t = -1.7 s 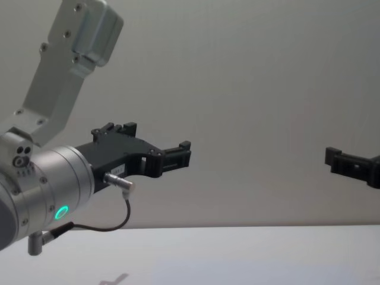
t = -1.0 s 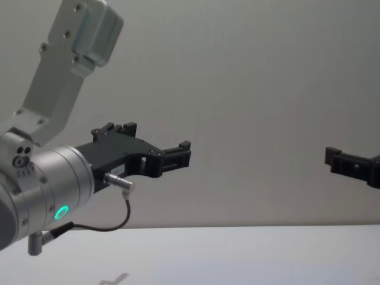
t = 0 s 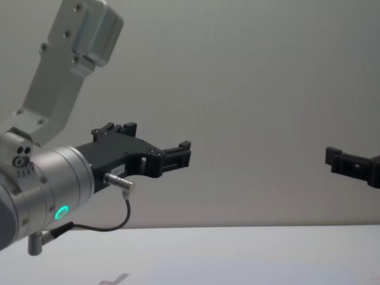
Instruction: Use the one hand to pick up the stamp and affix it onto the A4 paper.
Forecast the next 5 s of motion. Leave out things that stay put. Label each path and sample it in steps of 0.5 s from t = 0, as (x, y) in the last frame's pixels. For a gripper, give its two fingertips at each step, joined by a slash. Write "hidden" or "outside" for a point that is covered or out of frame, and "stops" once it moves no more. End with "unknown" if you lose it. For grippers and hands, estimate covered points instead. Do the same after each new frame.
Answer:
right gripper: (330, 156)/(379, 142) (359, 179)/(379, 166) outside outside outside outside outside outside outside outside (375, 243)/(379, 240)

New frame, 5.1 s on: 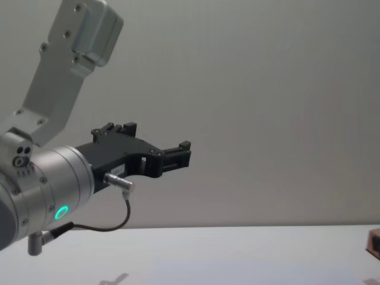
wooden block stamp: (378, 245) (344, 242) (319, 245) (309, 254) (309, 261) (308, 265) (307, 266) (307, 267) (300, 229) (331, 218) (378, 230)
right gripper: (375, 243)/(379, 240) (337, 238)/(351, 235) (312, 243)/(326, 240) (302, 251)/(316, 248) (301, 258)/(315, 254) (301, 263)/(314, 259) (300, 265)/(313, 261) (300, 265)/(313, 261) (293, 226)/(307, 222) (323, 215)/(338, 210) (376, 229)/(379, 224)

